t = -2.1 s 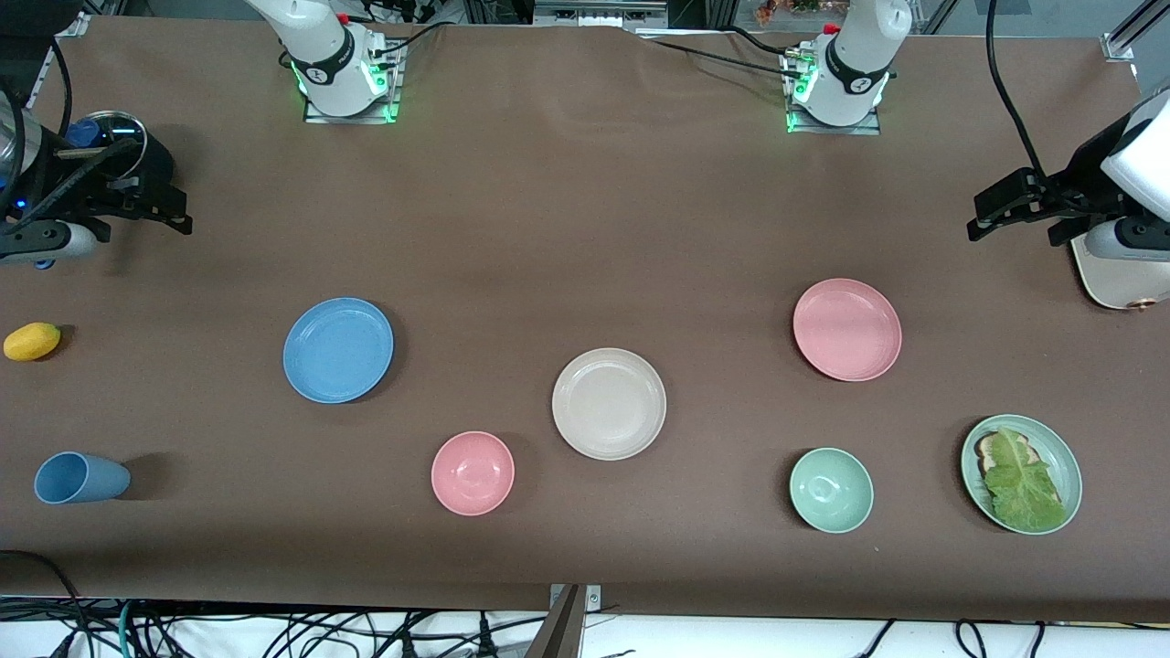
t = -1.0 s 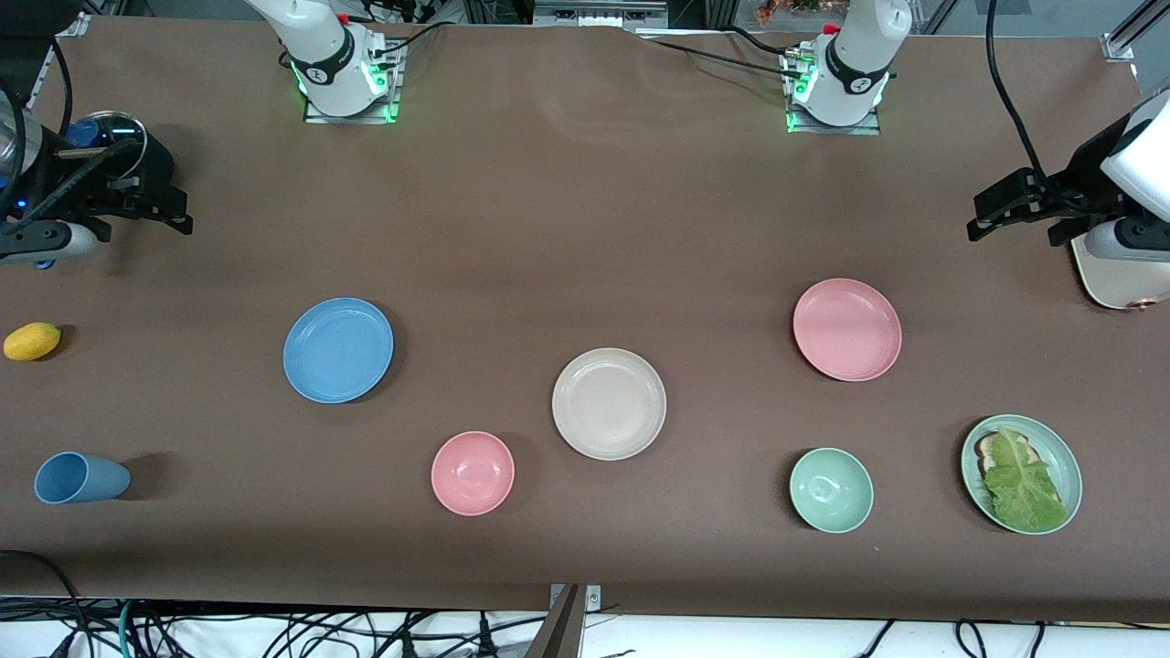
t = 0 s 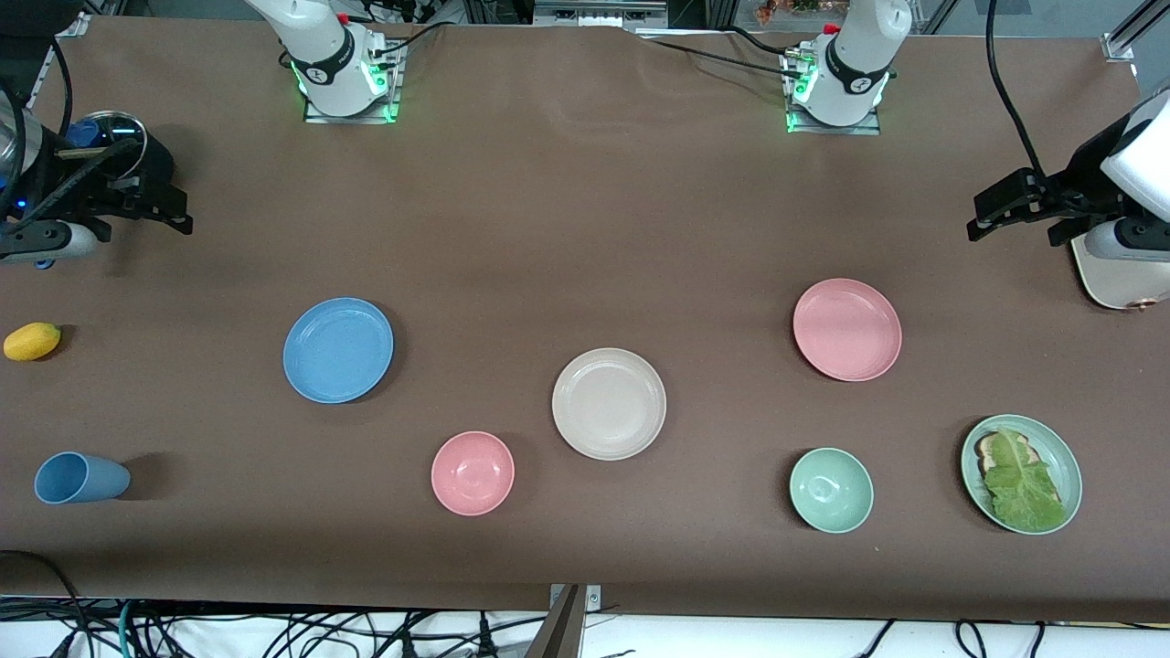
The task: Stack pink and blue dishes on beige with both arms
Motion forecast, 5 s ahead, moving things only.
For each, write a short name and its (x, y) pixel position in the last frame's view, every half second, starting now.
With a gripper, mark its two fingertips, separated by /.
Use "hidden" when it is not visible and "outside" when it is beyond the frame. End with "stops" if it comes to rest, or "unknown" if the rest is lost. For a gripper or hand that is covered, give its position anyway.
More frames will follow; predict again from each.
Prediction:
robot's left gripper: (972, 232)/(1047, 237) (972, 232)/(1046, 237) (948, 288)/(1018, 291) (913, 333)/(977, 335) (877, 358)/(935, 358) (894, 371)/(942, 374) (896, 350)/(934, 358) (882, 335)/(915, 345) (879, 324)/(907, 331) (885, 330)/(892, 332) (888, 331)/(890, 332)

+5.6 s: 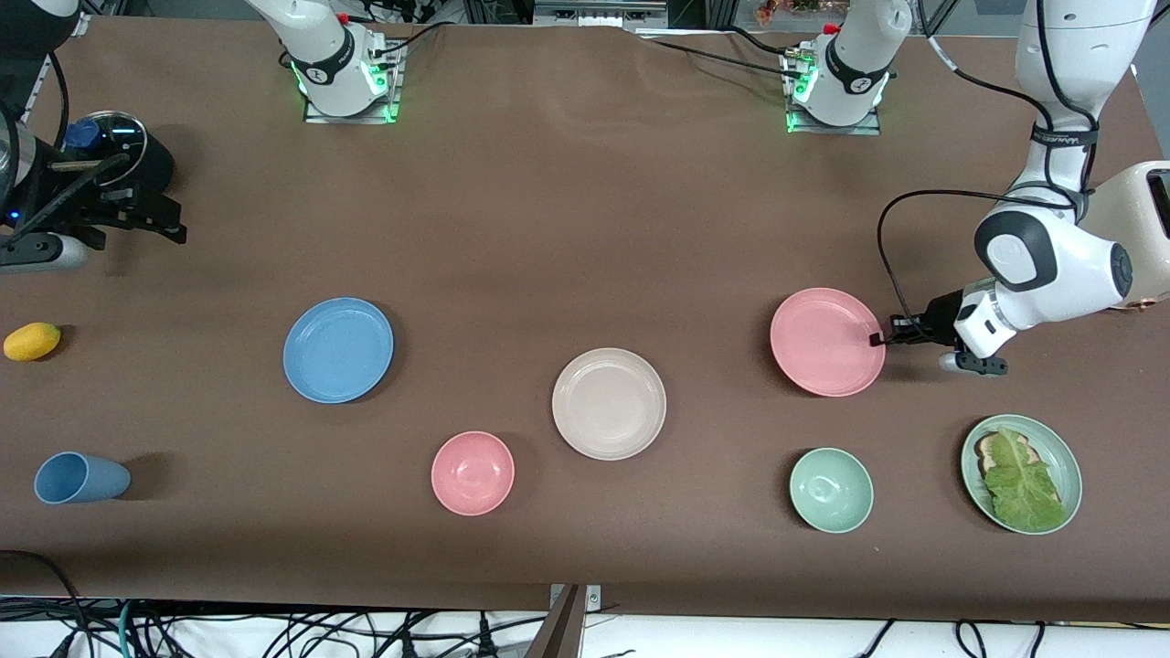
pink plate: (828, 342) (764, 361) (703, 378) (649, 391) (619, 398) (611, 403) stops
robot's left gripper: (871, 342)/(873, 343) (810, 356)/(812, 356) (743, 366)/(745, 365) (694, 372)/(696, 372) (658, 374)/(661, 374) (647, 378)/(649, 377) (642, 388)/(663, 379) (674, 383)/(719, 369) (780, 387)/(833, 385) (890, 383)/(945, 385) (947, 345)/(1008, 350)
robot's right gripper: (106, 243)/(180, 237) (104, 246)/(177, 242) (136, 276)/(204, 272) (160, 314)/(224, 310) (208, 352)/(264, 348) (255, 371)/(305, 368) (272, 363)/(318, 359) (275, 359)/(309, 357) (288, 358)/(294, 357) (282, 356)/(286, 356) (283, 372)/(285, 372)

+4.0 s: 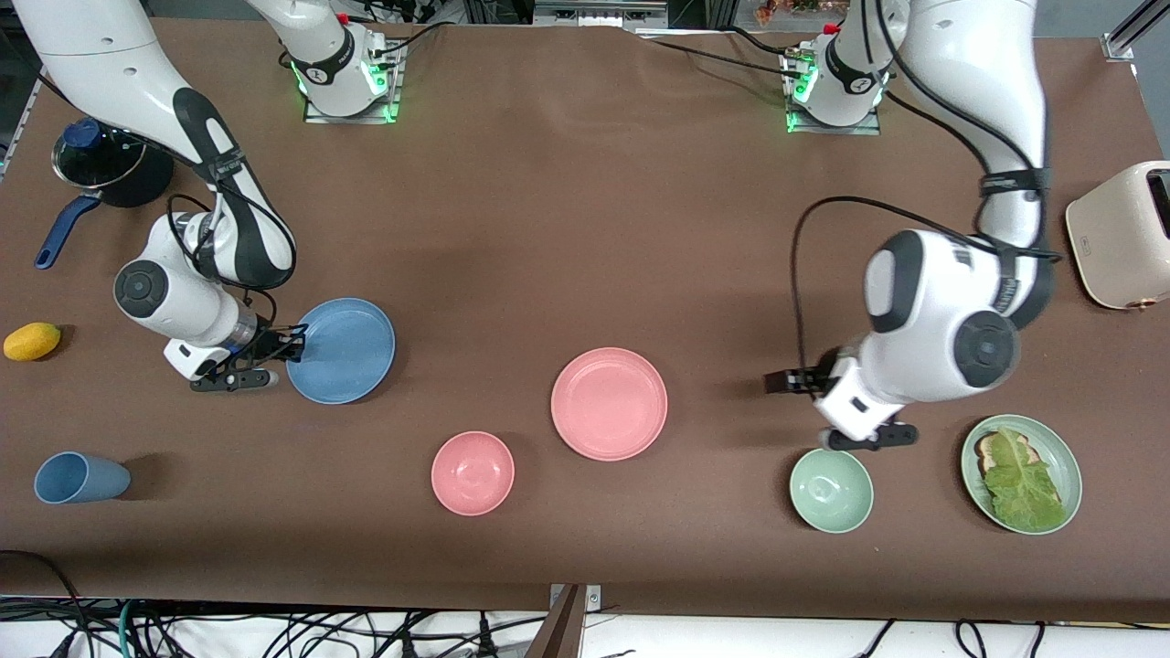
blue plate: (340, 351) (343, 357) (345, 363) (444, 352) (554, 372) (592, 393) (604, 400) stops
robot's left gripper: (771, 386)/(824, 383) (885, 385)/(940, 386) (943, 348)/(1004, 353) (978, 273)/(1043, 283) (963, 234)/(1036, 247) (993, 220)/(1069, 224) (991, 221)/(1067, 224) (986, 231)/(1062, 235) (981, 251)/(1057, 255) stops
robot's right gripper: (287, 358)/(295, 358) (283, 356)/(287, 356) (278, 372)/(280, 371) (387, 355)/(389, 355) (498, 364)/(501, 364) (542, 381)/(544, 381) (549, 389)/(551, 389) (549, 387)/(560, 389) (522, 385)/(551, 390) (396, 381)/(454, 381) (263, 302)/(328, 299)

